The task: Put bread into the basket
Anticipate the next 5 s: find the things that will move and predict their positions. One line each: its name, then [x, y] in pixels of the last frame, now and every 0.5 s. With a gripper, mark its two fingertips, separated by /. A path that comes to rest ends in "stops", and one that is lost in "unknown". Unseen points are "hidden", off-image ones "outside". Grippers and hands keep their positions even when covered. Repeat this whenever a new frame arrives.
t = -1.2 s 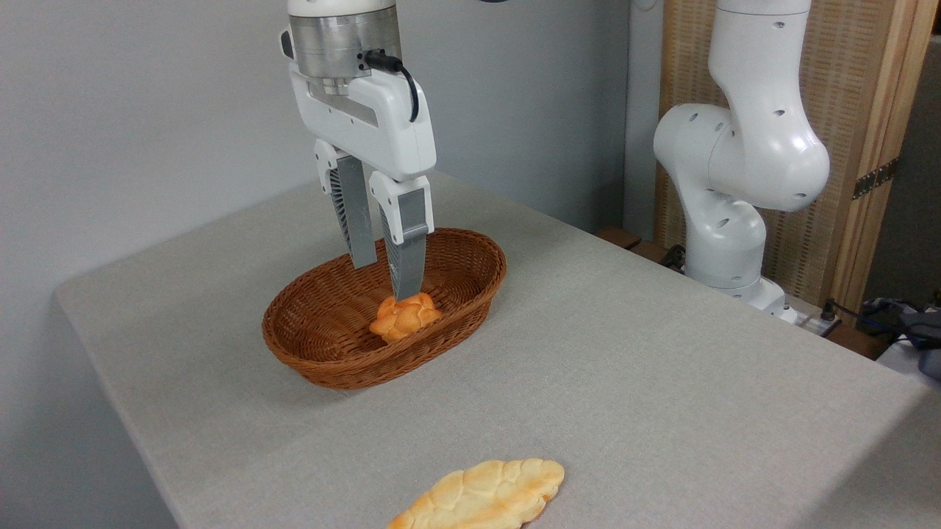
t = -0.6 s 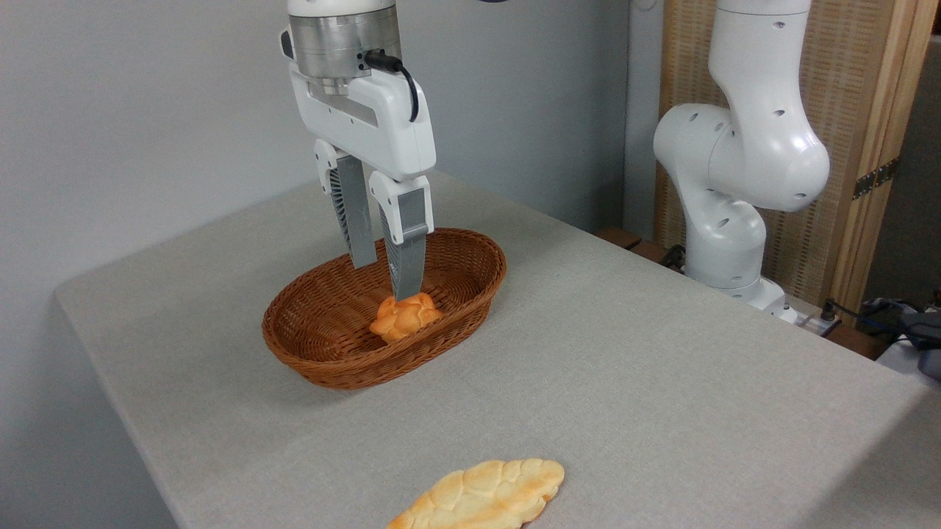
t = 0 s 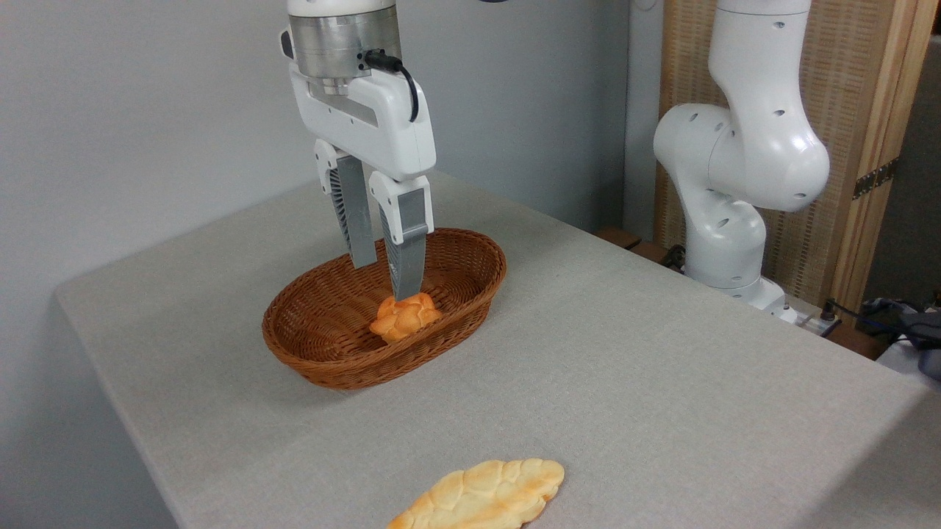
long golden bread: [476, 501] [476, 501] [476, 501] [476, 501] [476, 501] [476, 501] [478, 502] [479, 503] [479, 503] [463, 493] [405, 410]
robot gripper: [363, 266]/[406, 298] [357, 273]/[401, 306] [365, 353]/[421, 394] [422, 425]/[479, 475] [424, 470]/[482, 515] [428, 493]/[487, 528] [434, 499]/[486, 528] [437, 501]/[482, 528] [441, 505]/[475, 528] [430, 487]/[453, 510] [376, 395]/[397, 418]

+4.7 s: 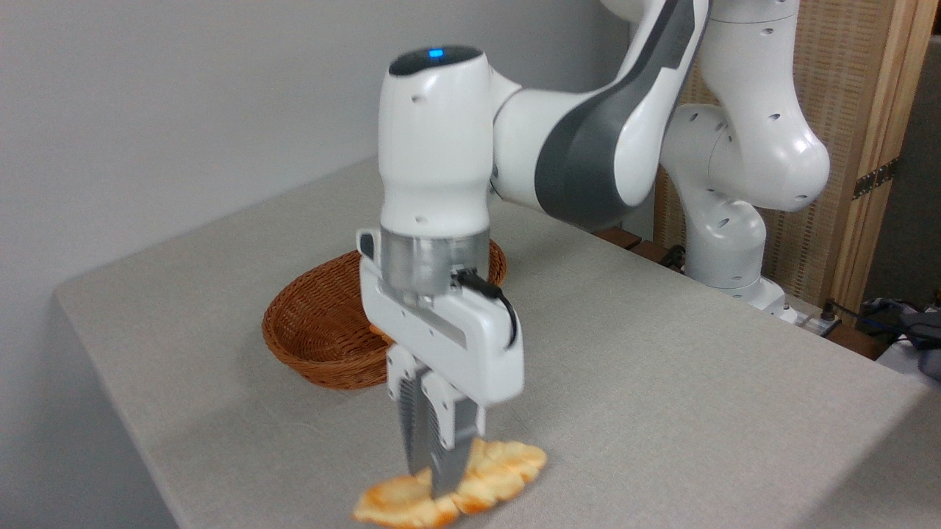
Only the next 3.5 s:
long golden bread: [451, 485] [373, 360] [359, 276] [362, 254] [359, 267] [357, 275] stops
robot gripper: [419, 472]/[443, 497] [347, 344]/[366, 366] [334, 264]/[351, 284] [335, 245]/[356, 262] [337, 247]/[369, 270] [336, 248]/[375, 275] [349, 245]/[389, 275] [373, 241]/[415, 273]

